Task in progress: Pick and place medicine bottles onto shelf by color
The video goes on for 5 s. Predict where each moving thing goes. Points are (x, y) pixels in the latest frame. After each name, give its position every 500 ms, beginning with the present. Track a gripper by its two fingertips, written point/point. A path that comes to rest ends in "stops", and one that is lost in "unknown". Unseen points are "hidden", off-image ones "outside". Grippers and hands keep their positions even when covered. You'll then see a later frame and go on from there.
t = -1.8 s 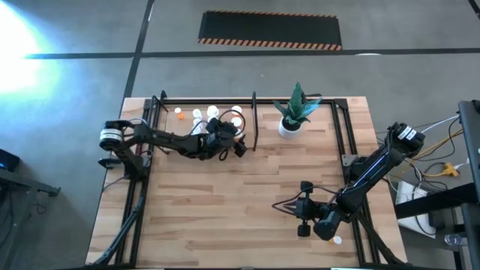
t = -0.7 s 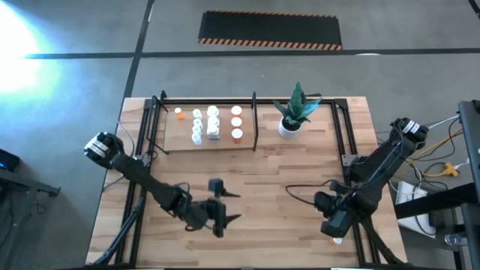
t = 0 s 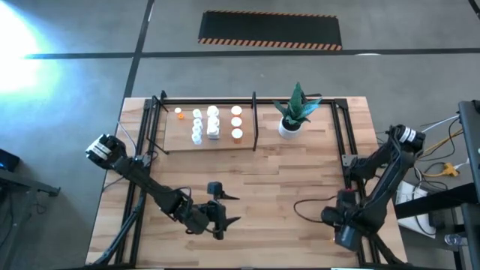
small orange bottle with white cap: hidden hidden hidden hidden hidden hidden (236, 209) (236, 209) (237, 209) (227, 197) (210, 177)
robot's left gripper: (240, 199)/(241, 216) (240, 199)/(241, 216) (239, 202)/(240, 219) (212, 202)/(216, 217) (211, 203)/(215, 218) (211, 204)/(214, 219) (220, 206)/(224, 222) (233, 201)/(238, 215) (235, 201)/(239, 210) (238, 205)/(240, 209) (214, 175)/(216, 179)
robot's right gripper: (338, 227)/(339, 214) (331, 226)/(331, 218) (305, 227)/(305, 222) (252, 216)/(251, 211) (240, 210)/(239, 205) (240, 212)/(237, 202) (260, 211)/(259, 201) (267, 216)/(267, 207) stops

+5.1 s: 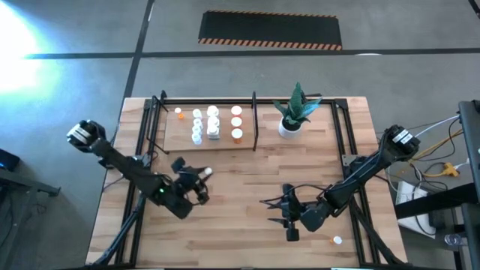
small orange bottle with white cap: (207, 173) (209, 178) (216, 185) (219, 189) stops
robot's left gripper: (209, 169)/(212, 173) (196, 154)/(199, 157) (219, 183)/(221, 187) (221, 185)/(223, 190) (220, 186)/(223, 195) (208, 184)/(210, 194) (218, 190)/(218, 190) stops

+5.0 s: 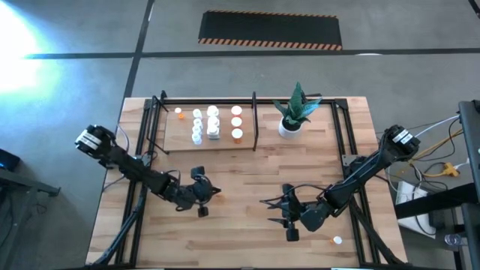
small orange bottle with white cap: (219, 193) (218, 194) (218, 194) (218, 194) (218, 194) (216, 191) (211, 186) hidden hidden hidden hidden
robot's left gripper: (221, 191)/(221, 191) (216, 191)/(216, 194) (212, 186)/(213, 197) (220, 183)/(222, 194) (220, 186)/(221, 193) (220, 188)/(220, 194) (213, 181)/(214, 187) (181, 135)/(186, 139) (176, 120)/(180, 122) stops

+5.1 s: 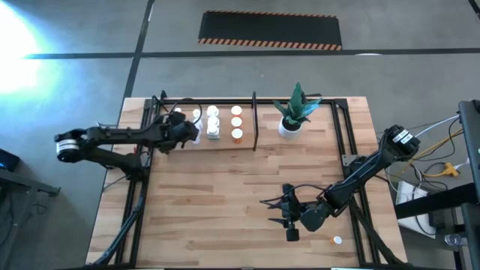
robot's left gripper: (178, 118)/(183, 120) (175, 118)/(183, 120) (179, 115)/(187, 118) (196, 130)/(200, 135) (191, 138)/(191, 138) (195, 138)/(195, 138) (197, 135)/(197, 135) (217, 159)/(217, 159) (235, 184)/(235, 184) stops
robot's right gripper: (269, 218)/(268, 209) (269, 218)/(268, 210) (269, 218)/(268, 210) (278, 220)/(277, 211) (277, 218)/(276, 209) (277, 218)/(276, 210) (277, 218)/(276, 210) (310, 219)/(310, 211) (345, 242)/(347, 230) (346, 250)/(344, 237) (339, 250)/(337, 238)

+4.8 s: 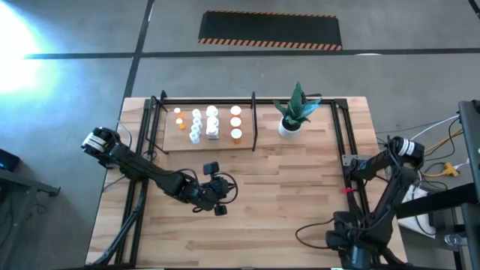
robot's left gripper: (235, 185)/(235, 185) (235, 187)/(235, 187) (228, 208)/(228, 208) (204, 210)/(204, 210) (199, 213)/(199, 213) (199, 213)/(199, 213) (197, 214)/(197, 214) (204, 197)/(206, 203) (218, 194)/(221, 209) (228, 198)/(231, 212) (229, 201)/(231, 208)
robot's right gripper: (339, 252)/(337, 238) (339, 246)/(338, 240) (301, 231)/(300, 225) (244, 208)/(244, 203) (230, 205)/(229, 200) (227, 208)/(225, 199) (250, 204)/(248, 197) (266, 217)/(266, 212) stops

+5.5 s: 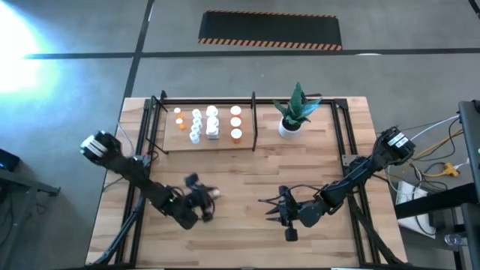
small orange bottle with white cap: (215, 194) (191, 150) hidden hidden hidden hidden hidden hidden hidden hidden (179, 136)
robot's left gripper: (220, 191)/(222, 196) (192, 147)/(196, 149) (186, 126)/(191, 128) (173, 135)/(178, 136) (174, 129)/(179, 129) (177, 127)/(182, 127) (176, 130)/(181, 129) (176, 129)/(181, 129) (174, 132)/(184, 132) (177, 126)/(188, 128) (197, 123)/(207, 129)

